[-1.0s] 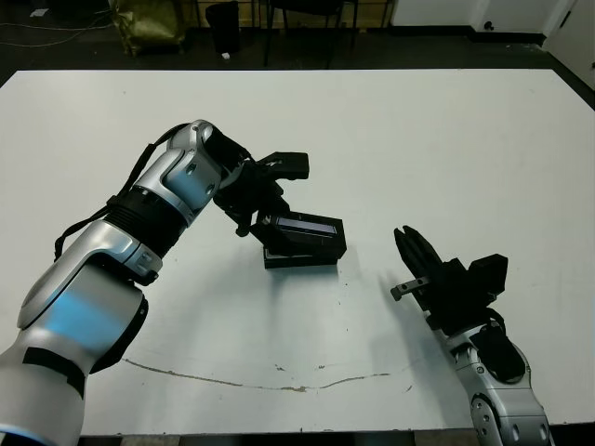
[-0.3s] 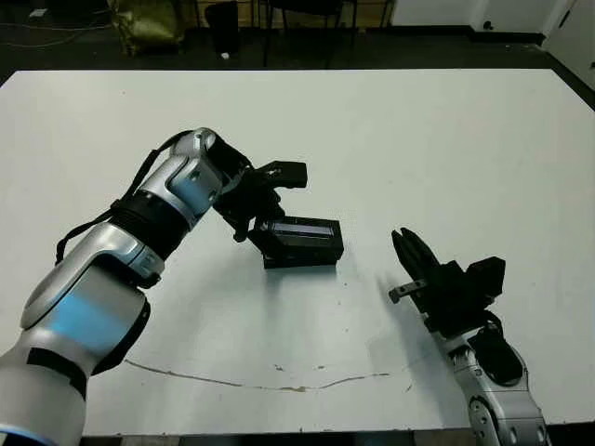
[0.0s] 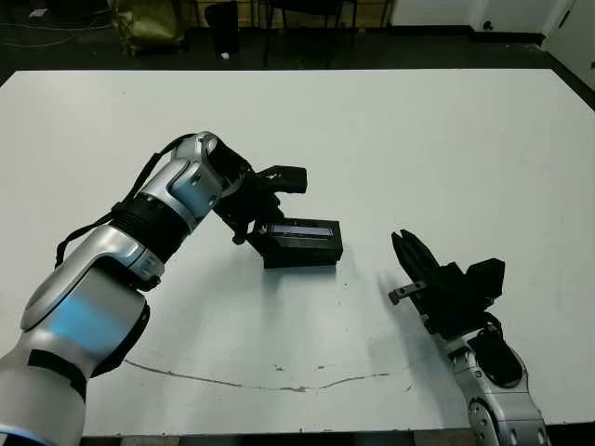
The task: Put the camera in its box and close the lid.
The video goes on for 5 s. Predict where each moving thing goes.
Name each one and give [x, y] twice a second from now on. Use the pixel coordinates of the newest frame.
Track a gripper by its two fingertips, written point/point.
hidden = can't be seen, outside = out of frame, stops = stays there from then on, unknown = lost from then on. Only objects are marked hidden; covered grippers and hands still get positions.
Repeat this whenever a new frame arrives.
left gripper: [283, 262]/[292, 232] [281, 263]/[291, 233] [282, 267]/[291, 236] [283, 270]/[291, 237] [284, 271]/[291, 238] [285, 273]/[292, 240] [287, 278]/[298, 236] [289, 284]/[306, 230] [266, 295]/[283, 239] [231, 315]/[248, 256] [229, 262]/[215, 208]

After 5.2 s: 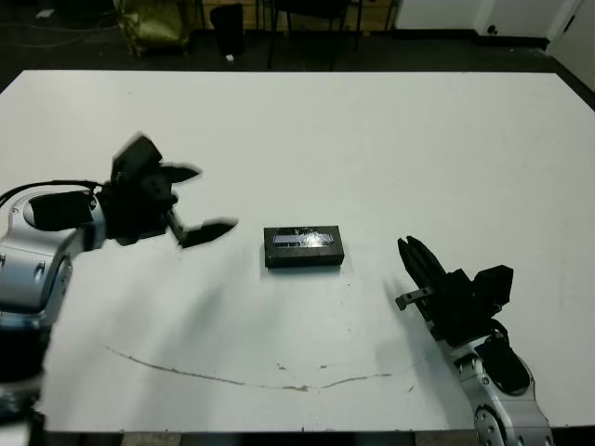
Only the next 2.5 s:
left gripper: [238, 221]/[203, 172] [310, 174]/[286, 161] [311, 217]/[305, 216] [310, 232]/[304, 230] [293, 220]/[287, 218] [219, 149]/[212, 147]
right gripper: [399, 239]/[408, 236] [399, 236]/[408, 233] [402, 239]/[411, 236] [402, 239]/[412, 236] [405, 235]/[414, 233] [420, 217]/[429, 215]

